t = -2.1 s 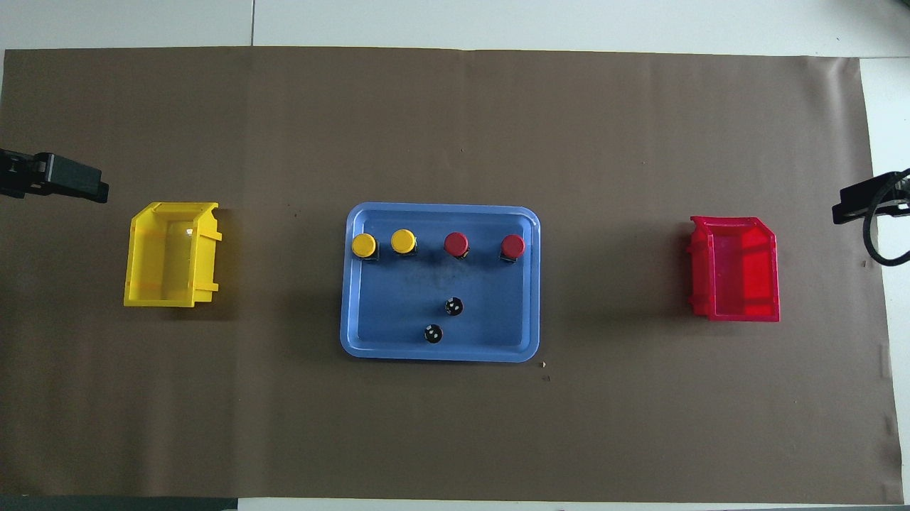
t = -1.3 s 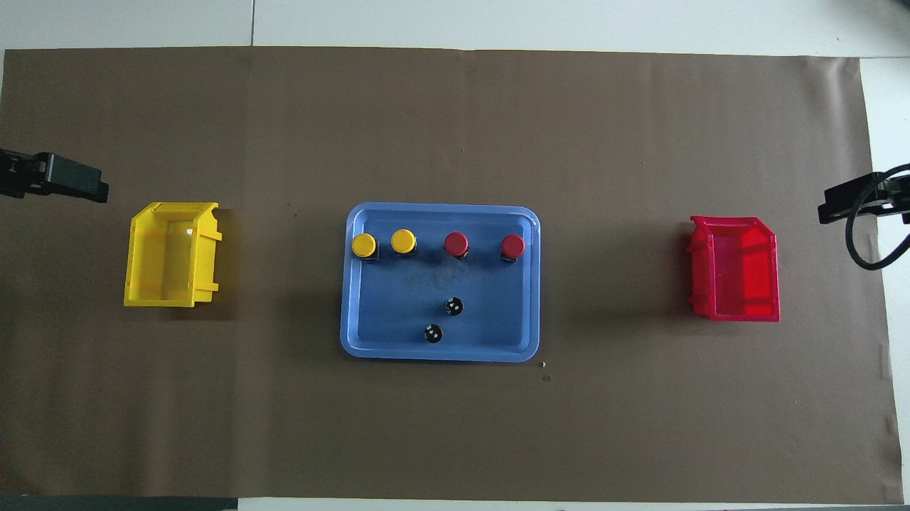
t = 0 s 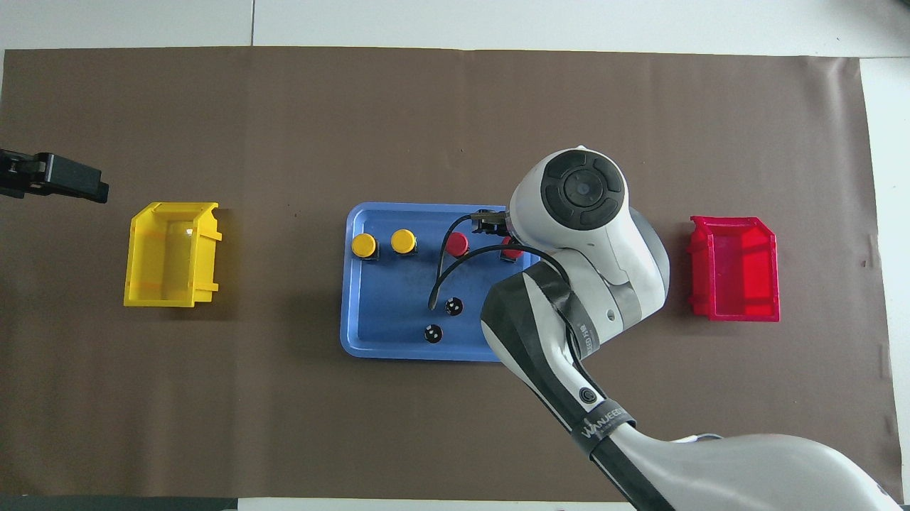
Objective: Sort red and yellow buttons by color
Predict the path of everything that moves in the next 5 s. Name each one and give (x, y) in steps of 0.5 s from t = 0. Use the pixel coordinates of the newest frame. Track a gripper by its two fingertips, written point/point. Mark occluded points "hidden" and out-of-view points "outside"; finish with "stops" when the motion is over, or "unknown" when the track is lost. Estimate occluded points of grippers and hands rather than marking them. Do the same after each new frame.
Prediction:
red button: (512, 247) hidden hidden hidden (754, 250) hidden hidden hidden (739, 291) hidden (739, 291)
yellow button: (364, 247) (364, 247) (364, 247) (364, 247) (364, 247) (364, 247) (364, 247) (363, 246) (324, 231) (180, 233) (150, 261)
robot's left gripper: (98, 192)/(19, 188) (98, 192)/(19, 188) (100, 192)/(21, 188) (132, 179)/(56, 178) (352, 227)/(294, 231) (379, 234)/(333, 236) (382, 240)/(341, 242) (375, 243)/(348, 244) (334, 222)/(308, 224) (147, 218)/(119, 219) (155, 259)/(130, 259)
robot's right gripper: (548, 229)/(493, 226) (541, 240)/(489, 238) (526, 243)/(494, 243) (541, 229)/(519, 229) (757, 241)/(732, 244) (781, 270)/(759, 273) (757, 280)/(737, 283) (748, 284)/(728, 287) (775, 272)/(730, 280) (703, 208)/(638, 214) (477, 218)/(420, 215)

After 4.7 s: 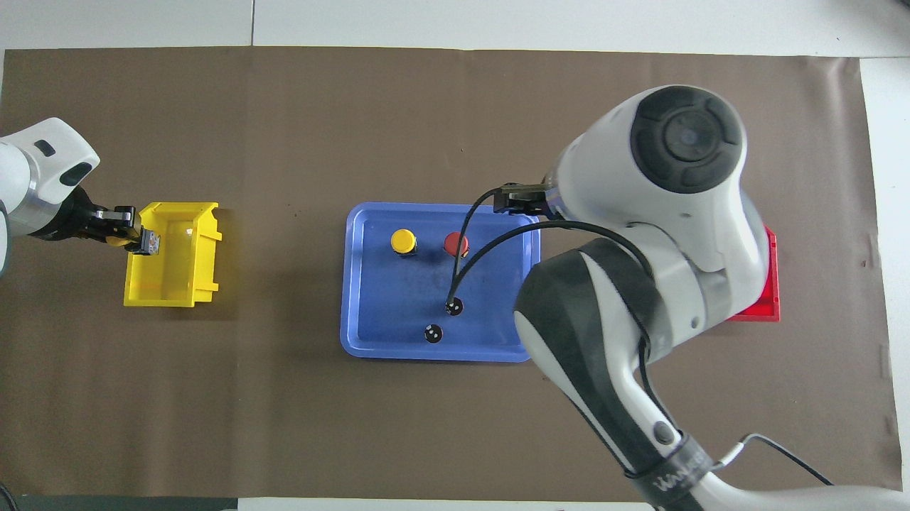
red button: (456, 244) hidden hidden hidden hidden hidden (744, 216) (741, 227) (737, 241) (736, 249) (735, 251)
yellow button: (131, 240) (161, 273) (166, 276) (169, 278) (169, 278) (169, 278) hidden (169, 278) hidden (169, 278) (169, 278)
yellow button: (404, 243) (404, 243) (404, 243) (404, 243) (404, 243) (404, 243) (404, 243) hidden hidden (226, 185) (144, 190)
robot's left gripper: (133, 233)/(106, 234) (169, 270)/(145, 270) (174, 267)/(132, 268) (88, 217)/(11, 218) (57, 217)/outside (246, 208)/(180, 202) (421, 238)/(367, 232) (426, 242)/(379, 240) (412, 236)/(390, 236) (346, 201)/(320, 202) (141, 184)/(114, 182)
robot's right gripper: (574, 208)/(510, 206) (477, 221)/(424, 218) (481, 232)/(433, 229) (477, 244)/(436, 242) (471, 240)/(448, 239) (638, 192)/(609, 195) (791, 204)/(764, 210) (758, 221)/(734, 227) (758, 232)/(734, 239) (751, 244)/(728, 250) (775, 236)/(725, 249)

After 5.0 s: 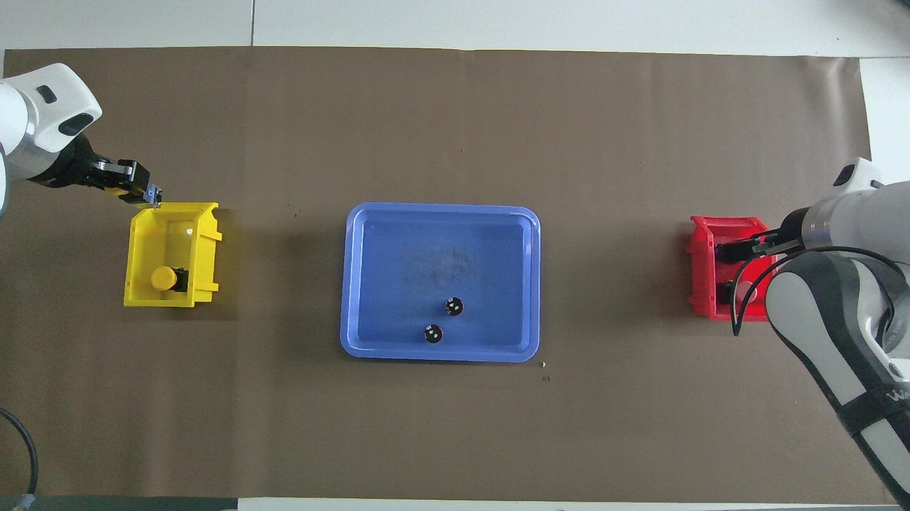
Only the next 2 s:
yellow button: (134, 190) (156, 220) (168, 234) stops
robot's left gripper: (138, 186)/(111, 183) (161, 224)/(138, 221) (180, 233)/(155, 230) (159, 212)/(118, 206) (94, 164)/(16, 160)
robot's right gripper: (781, 233)/(729, 247) (883, 214)/(812, 229) (900, 234)/(826, 245) outside/(835, 232) outside/(836, 230)

